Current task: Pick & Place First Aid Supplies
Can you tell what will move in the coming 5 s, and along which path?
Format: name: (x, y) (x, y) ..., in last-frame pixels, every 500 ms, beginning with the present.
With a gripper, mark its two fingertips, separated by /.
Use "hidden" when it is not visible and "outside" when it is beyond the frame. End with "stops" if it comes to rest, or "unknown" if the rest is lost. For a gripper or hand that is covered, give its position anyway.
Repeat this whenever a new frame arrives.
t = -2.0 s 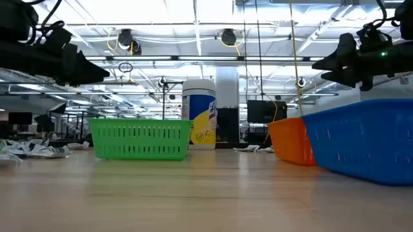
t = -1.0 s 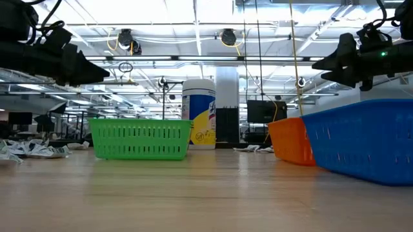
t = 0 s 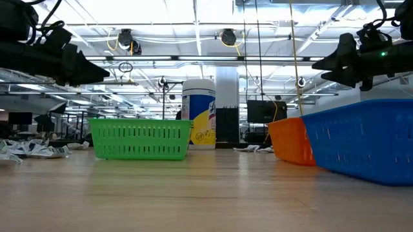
robot's left gripper: (104, 80)/(110, 75) (104, 80)/(110, 75) (104, 80)/(110, 75) (104, 80)/(110, 75) (102, 56)/(107, 50) (105, 63)/(114, 56) (100, 81)/(111, 69) (101, 88)/(118, 78) (97, 90)/(115, 83) (79, 94)/(100, 91) (69, 97)/(92, 96)

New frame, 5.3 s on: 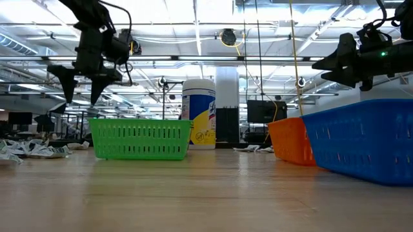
small white wrapped packet: (77, 146) (77, 146) (77, 146) (77, 146) (79, 145) (84, 138) (78, 117) (79, 106) (96, 105) (118, 103) (135, 111)
disinfecting wipes canister: (199, 115) (199, 115) (199, 115) (199, 115) (199, 115) (199, 115) (199, 115) (199, 115) (202, 115) (208, 114) (211, 114)
robot's left gripper: (66, 106)/(89, 107) (62, 124)/(86, 130) (65, 140)/(88, 148) (68, 144)/(86, 150) (78, 147)/(81, 148) (87, 145)/(88, 145) (83, 117)/(83, 117) (76, 106)/(76, 106) (108, 106)/(108, 106) (130, 101)/(130, 101) (139, 109)/(139, 109)

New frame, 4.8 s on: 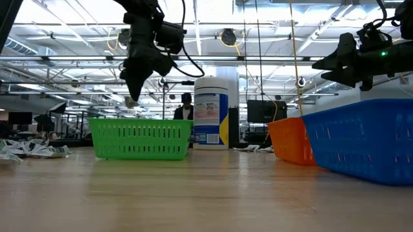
small white wrapped packet: (132, 102) (137, 120) hidden hidden hidden hidden hidden hidden hidden hidden hidden
robot's left gripper: (134, 102)/(134, 102) (144, 124)/(144, 124) (145, 128)/(151, 127) (135, 119)/(151, 115) (95, 109)/(111, 109) (85, 104)/(101, 105) (72, 92)/(89, 91) (54, 122)/(71, 123) (51, 150)/(70, 150) (44, 152)/(54, 151) (54, 147)/(55, 147)

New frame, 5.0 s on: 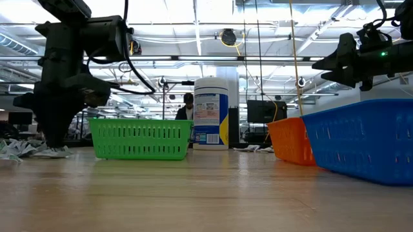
flat white printed packet: (52, 153) (57, 153) (58, 153) (49, 138) (41, 124) (57, 112) (92, 103) (133, 102) (146, 113) hidden hidden
robot's left gripper: (54, 147)/(55, 147) (51, 148)/(64, 147) (64, 154)/(76, 152) (59, 158)/(60, 158) (49, 135)/(49, 135) (46, 113)/(46, 113) (99, 104)/(99, 104) (137, 98)/(137, 98) (154, 119)/(154, 119) (156, 131)/(156, 132) (154, 128)/(158, 128)

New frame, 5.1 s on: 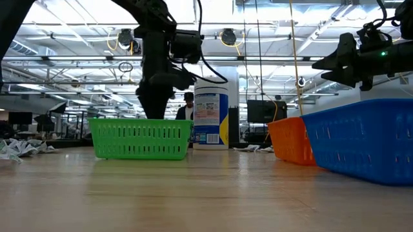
small white wrapped packet: (46, 148) (46, 148) (46, 148) (46, 148) (46, 148) (46, 148) (48, 148) (57, 145) (58, 126) (77, 108) (124, 98)
robot's left gripper: (151, 126)/(158, 125) (137, 117)/(150, 113) (97, 116)/(112, 112) (59, 119)/(74, 116) (45, 132)/(61, 132) (28, 145)/(42, 150) (41, 152)/(45, 153) (52, 147)/(52, 147) (56, 127)/(56, 127) (79, 111)/(79, 110) (124, 98)/(124, 98)

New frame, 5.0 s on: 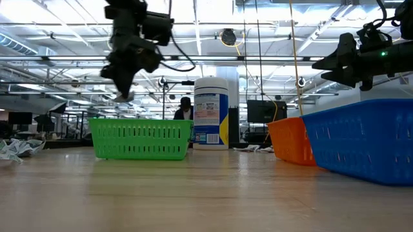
small white wrapped packet: (124, 98) (148, 101) hidden hidden hidden hidden hidden hidden hidden hidden hidden
robot's left gripper: (124, 98)/(124, 98) (147, 103)/(147, 103) (150, 125)/(151, 125) (149, 128)/(153, 127) (145, 124)/(154, 123) (128, 107)/(141, 105) (115, 103)/(131, 102) (77, 112)/(97, 114) (41, 124)/(59, 129) (21, 128)/(39, 136) (0, 125)/(14, 136)

